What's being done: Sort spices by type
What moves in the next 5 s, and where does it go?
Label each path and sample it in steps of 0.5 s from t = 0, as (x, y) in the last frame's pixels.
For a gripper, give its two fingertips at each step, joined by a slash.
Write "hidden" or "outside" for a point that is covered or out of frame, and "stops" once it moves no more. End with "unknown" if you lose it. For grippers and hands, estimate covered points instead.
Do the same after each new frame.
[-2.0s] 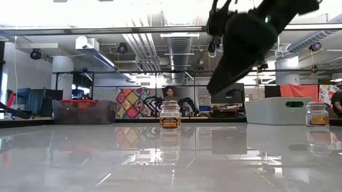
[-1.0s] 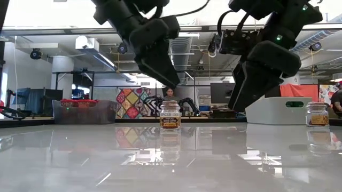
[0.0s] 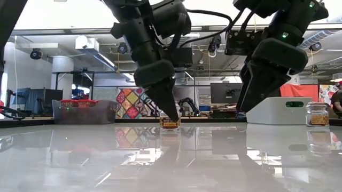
glass spice jar with orange label: (170, 116) (171, 111) (109, 43) hidden hidden hidden hidden hidden hidden hidden hidden
robot's left gripper: (176, 117)/(176, 120) (175, 113)/(176, 114) (133, 54)/(123, 47) outside outside outside outside outside outside outside outside
robot's right gripper: (243, 112)/(238, 110) (243, 112)/(238, 110) (247, 115)/(242, 112) (214, 84)/(215, 92) (206, 57)/(212, 73) (203, 59)/(211, 78) stops

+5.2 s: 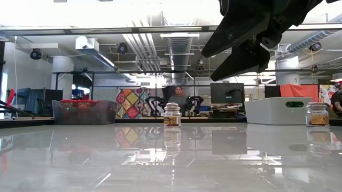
glass spice jar with orange label: (172, 115) (172, 115) (172, 115) (172, 115) (172, 115) (172, 115) (172, 115) (169, 115) (144, 115) (127, 116) (123, 116)
robot's left gripper: outside outside outside outside outside outside (61, 21)/(47, 15) (89, 63)/(81, 66) (107, 69)/(98, 69) (123, 69)/(105, 64) (130, 83)/(104, 81)
robot's right gripper: (203, 57)/(211, 78) (203, 56)/(211, 78) (202, 53)/(210, 76) (204, 52)/(211, 75) (204, 52)/(211, 75) (189, 77)/(193, 83) (190, 123)/(194, 115) (177, 115)/(185, 109) (149, 115)/(157, 113) (145, 82)/(153, 83) (164, 71)/(177, 76)

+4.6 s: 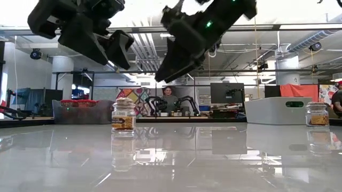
glass spice jar with orange label: (123, 116) (123, 116) (126, 116) (129, 116) (132, 116) (135, 116) hidden hidden hidden hidden hidden
robot's left gripper: (126, 68)/(105, 64) (130, 91)/(103, 91) (137, 93)/(109, 94) (146, 104)/(120, 108) (148, 107)/(125, 108) (144, 111)/(125, 112) (146, 110)/(132, 112) (141, 93)/(128, 92) (77, 4)/outside outside outside
robot's right gripper: (154, 82)/(162, 82) (164, 68)/(178, 74) (165, 59)/(182, 70) (170, 51)/(188, 67) (179, 63)/(195, 75) (190, 81)/(205, 89) (191, 80)/(206, 88) (193, 78)/(208, 87) (204, 75)/(214, 85) (199, 39)/(213, 61) (191, 23)/(207, 54)

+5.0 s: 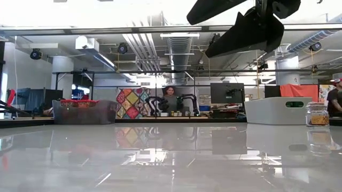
robot's left gripper: outside outside outside outside outside outside outside outside outside (60, 0)/outside (124, 4)/outside
robot's right gripper: (191, 23)/(207, 54) (192, 24)/(207, 53) (192, 24)/(207, 53) (191, 23)/(207, 54) (191, 23)/(207, 54) (191, 23)/(207, 53) (191, 23)/(207, 54) (191, 22)/(207, 53) (221, 47)/(236, 59) (268, 85)/(284, 84) (296, 100)/(303, 96)

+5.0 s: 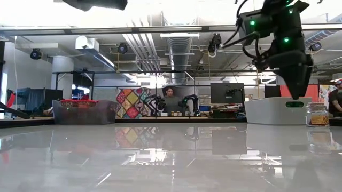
glass spice jar with orange label: (317, 115) (317, 115) (304, 109) (290, 103) (259, 92) (214, 97) (192, 110) (182, 116) stops
robot's left gripper: (124, 4)/outside (145, 21)/(138, 5) (156, 24)/(152, 8) (142, 24)/(135, 14) (112, 37)/(101, 36) (67, 33)/(50, 36) (59, 23)/(41, 23) (92, 21)/(82, 14) (156, 60)/(171, 51) (161, 88)/(180, 81) (172, 92)/(199, 88)
robot's right gripper: (296, 100)/(303, 96) (334, 108)/(314, 106) (331, 114)/(311, 111) (325, 114)/(317, 113) (253, 86)/(263, 87) (207, 90)/(221, 92) (178, 108)/(197, 111) (172, 92)/(194, 98) (225, 61)/(232, 63) (256, 80)/(261, 82) (266, 75)/(266, 79)

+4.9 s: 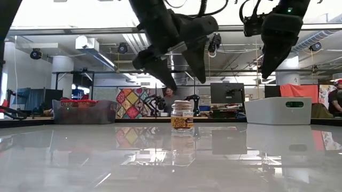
glass spice jar with orange label: (182, 116) (182, 116) (182, 116) (182, 116) (182, 116) (181, 116) (181, 116) (181, 116) (143, 59) hidden hidden
robot's left gripper: (177, 89)/(202, 82) (171, 101)/(199, 101) (172, 104)/(197, 103) (173, 111)/(196, 111) (174, 112)/(196, 111) (177, 110)/(190, 109) (171, 111)/(192, 110) (174, 111)/(188, 110) (143, 59)/(147, 57) outside outside
robot's right gripper: (264, 75)/(265, 78) (268, 75)/(266, 79) (267, 75)/(266, 79) (269, 75)/(267, 79) (269, 75)/(267, 79) (269, 75)/(268, 79) (269, 75)/(268, 79) (269, 75)/(268, 79) (274, 72)/(269, 76) (252, 34)/(244, 48) outside/(194, 22)

